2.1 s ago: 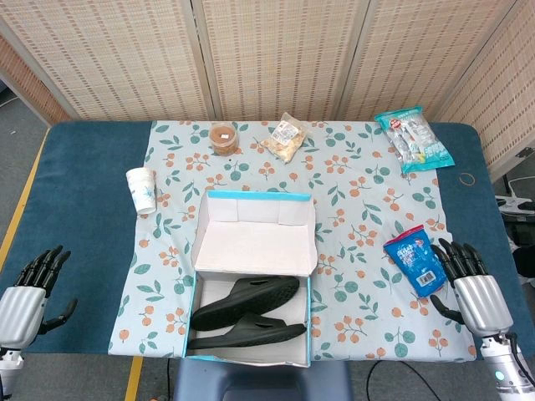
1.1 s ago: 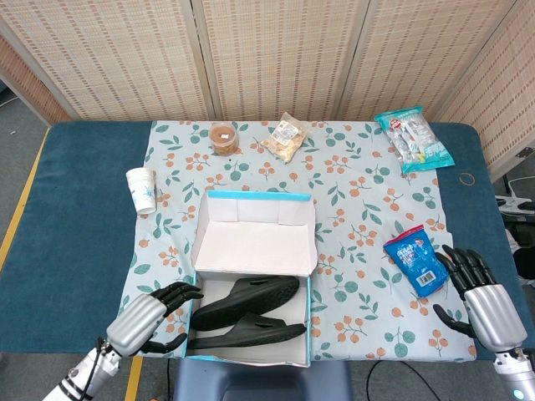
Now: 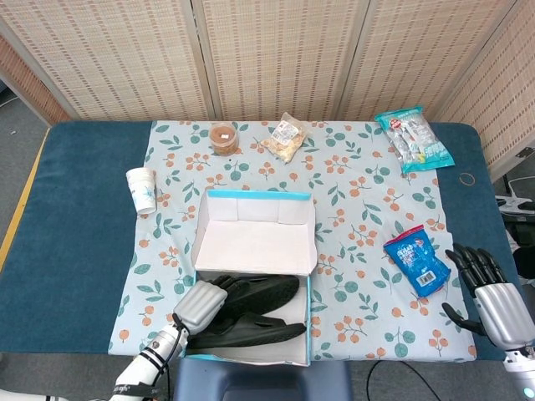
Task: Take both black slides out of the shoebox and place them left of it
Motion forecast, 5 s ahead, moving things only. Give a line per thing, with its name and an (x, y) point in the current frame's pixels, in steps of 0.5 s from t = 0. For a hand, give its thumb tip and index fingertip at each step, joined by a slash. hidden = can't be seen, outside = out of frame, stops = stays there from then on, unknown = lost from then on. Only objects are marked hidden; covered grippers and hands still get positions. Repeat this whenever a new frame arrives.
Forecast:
black slide sandal: (246, 302) (244, 302) (242, 312) (246, 312) (252, 293) (248, 301) (257, 313) (261, 300) (239, 264) (169, 218) (87, 200)
black slide sandal: (248, 333) (247, 335) (245, 348) (247, 352) (254, 338) (249, 349) (255, 360) (261, 352) (262, 344) stops
open teal and white shoebox: (252, 277) (251, 277) (247, 285) (248, 286) (253, 275) (251, 283) (260, 296) (264, 290) (264, 284) stops
left robot hand: (232, 322)/(249, 285) (233, 318)/(247, 287) (232, 320)/(243, 294) (234, 316)/(247, 292) (239, 300)/(252, 275) (234, 310)/(249, 284) (246, 320)/(258, 299) (248, 305)/(258, 286) (225, 271)/(233, 251) (157, 229)/(162, 207) (85, 213)/(87, 191)
right robot hand: (443, 304)/(446, 251) (445, 302)/(448, 249) (446, 301)/(451, 247) (449, 299)/(455, 246) (452, 298)/(458, 245) (451, 300)/(457, 246) (439, 302)/(440, 250) (425, 307)/(421, 255) (429, 307)/(427, 255) (437, 309)/(438, 257) (440, 314)/(440, 261)

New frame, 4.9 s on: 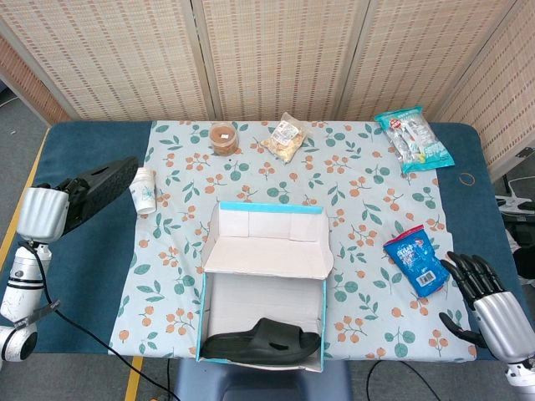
black slide sandal: (89, 195) (79, 219) (112, 236) (138, 251) (155, 251) stops
black slide sandal: (262, 344) (262, 344) (262, 344) (262, 344) (262, 344) (262, 344) (262, 344) (262, 344) (261, 354) (261, 358) (261, 359)
stack of white paper cups: (142, 190) (142, 190) (145, 190) (151, 188) stops
left robot hand: (86, 209)/(89, 185) (82, 231)/(80, 212) (114, 259)/(113, 226) (138, 272)/(131, 236) (132, 288)/(147, 230) (129, 293)/(149, 231) (185, 332)/(206, 278) (224, 363)/(256, 314) (233, 368)/(282, 324) (239, 372)/(284, 330) (239, 373)/(285, 332)
right robot hand: (441, 313)/(441, 261) (438, 317)/(436, 264) (438, 318)/(436, 265) (436, 318)/(435, 265) (436, 317)/(434, 265) (434, 318)/(431, 266) (432, 318)/(428, 266) (431, 317)/(425, 266) (434, 316)/(431, 263) stops

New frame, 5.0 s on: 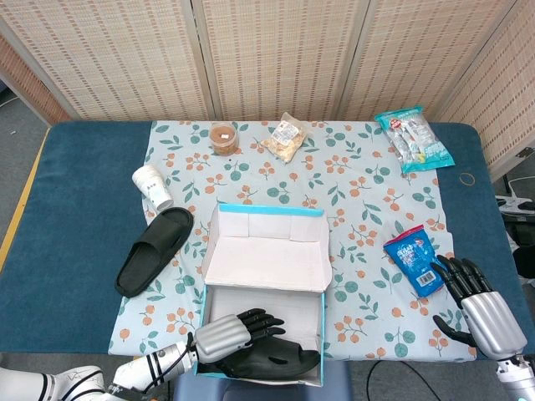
black slide sandal: (261, 359) (261, 359) (261, 359) (261, 359) (265, 355) (261, 319) (257, 305) (257, 305) (257, 305) (256, 306) (253, 301)
open teal and white shoebox: (264, 292) (264, 292) (264, 292) (264, 292) (270, 289) (268, 264) (262, 250) (262, 250) (262, 250) (261, 251) (259, 255)
left robot hand: (239, 373)/(285, 332) (249, 363)/(283, 322) (242, 360)/(275, 319) (234, 348)/(265, 308) (230, 341)/(258, 301) (226, 338)/(255, 297) (230, 337)/(256, 294) (237, 337)/(264, 292) (247, 327)/(271, 287) (249, 320)/(270, 288) (239, 311)/(259, 283)
right robot hand: (434, 316)/(431, 263) (408, 312)/(390, 264) (355, 319)/(324, 297) (331, 323)/(307, 308) (311, 309)/(298, 289) (304, 288)/(294, 270) (303, 284)/(278, 264) (344, 295)/(306, 256) (384, 300)/(359, 251) (409, 312)/(395, 259) (415, 314)/(403, 259)

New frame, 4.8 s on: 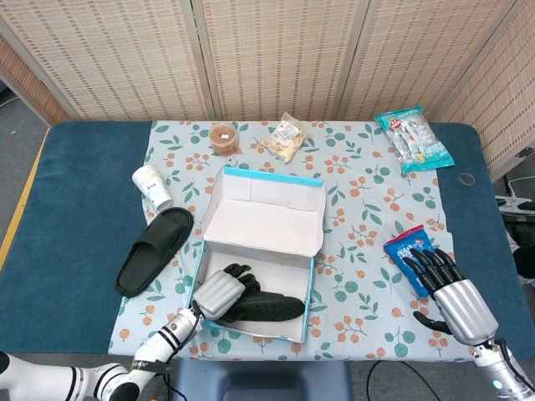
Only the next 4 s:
black slide sandal: (154, 251) (154, 251) (154, 251) (154, 251) (154, 251) (154, 251) (154, 251) (155, 252) (160, 261)
black slide sandal: (252, 305) (255, 294) (249, 284) (217, 244) (124, 213) (106, 205) (134, 209) (138, 224) (139, 249)
open teal and white shoebox: (258, 253) (259, 259) (254, 262) (250, 267) stops
left robot hand: (240, 314)/(260, 287) (237, 307)/(258, 277) (238, 292)/(249, 266) (205, 257)/(213, 230) (118, 230)/(117, 203) (108, 220)/(107, 189) (134, 224)/(132, 180) (144, 255)/(139, 219) (145, 282)/(139, 247)
right robot hand: (415, 313)/(403, 259) (415, 315)/(402, 260) (410, 317)/(397, 263) (411, 320)/(398, 265) (412, 326)/(398, 272) (407, 332)/(391, 278) (405, 332)/(387, 279) (407, 336)/(389, 282) (410, 334)/(393, 280)

